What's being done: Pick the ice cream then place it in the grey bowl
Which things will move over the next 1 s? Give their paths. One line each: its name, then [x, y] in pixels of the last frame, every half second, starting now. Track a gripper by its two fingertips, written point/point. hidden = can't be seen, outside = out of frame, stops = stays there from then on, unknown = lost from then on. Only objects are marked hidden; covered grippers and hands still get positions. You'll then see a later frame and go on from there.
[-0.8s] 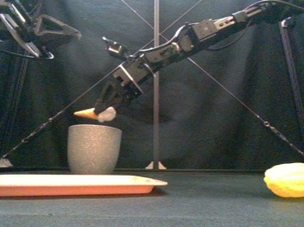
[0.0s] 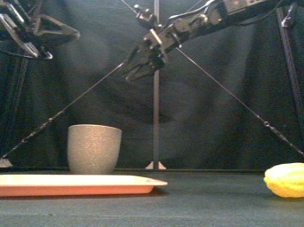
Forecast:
right gripper: [120, 71]/[127, 80] [173, 33]/[173, 47] [228, 13]/[221, 32]

